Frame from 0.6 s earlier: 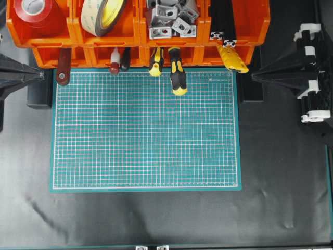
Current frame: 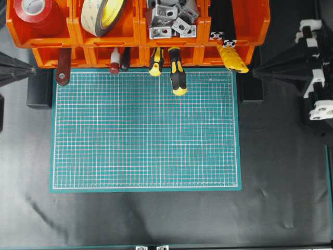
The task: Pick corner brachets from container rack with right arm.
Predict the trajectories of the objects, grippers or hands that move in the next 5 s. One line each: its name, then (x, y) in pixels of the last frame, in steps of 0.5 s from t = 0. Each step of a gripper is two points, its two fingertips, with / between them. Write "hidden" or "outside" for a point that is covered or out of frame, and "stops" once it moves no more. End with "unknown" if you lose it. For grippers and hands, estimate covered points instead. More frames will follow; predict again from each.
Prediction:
grey metal corner bracket: (181, 27) (181, 27) (181, 27) (181, 27) (181, 27) hidden hidden hidden hidden (179, 34) (179, 34)
robot's left gripper: (27, 59)/(27, 64) (27, 61)/(27, 66) (27, 61)/(27, 66) (28, 67)/(28, 72) (27, 69)/(27, 73) (28, 69)/(27, 74) (28, 69)/(27, 74) (28, 69)/(27, 74) (27, 70)/(27, 74) (22, 72)/(22, 76) (6, 74)/(5, 78)
robot's right gripper: (262, 74)/(261, 68) (275, 54)/(275, 47) (251, 9)/outside (194, 6)/outside (170, 14)/outside (160, 18)/outside (159, 24)/outside (162, 21)/outside (163, 3)/outside outside (212, 101)/(206, 58)

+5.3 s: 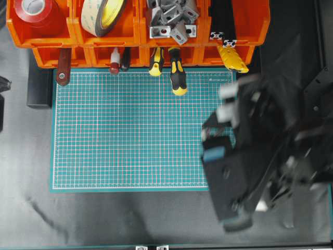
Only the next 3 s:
grey metal corner bracket: (209, 134) (177, 162) hidden hidden hidden hidden (160, 148)
robot's left gripper: (1, 74)/outside outside (9, 84)/(8, 89) (8, 83)/(7, 88) (9, 84)/(8, 89) stops
robot's right gripper: (212, 163)/(202, 129) (170, 176)/(161, 152) (153, 169)/(144, 148) (150, 161)/(142, 139) (148, 162)/(138, 131) (149, 165)/(140, 133) (174, 178)/(167, 135)

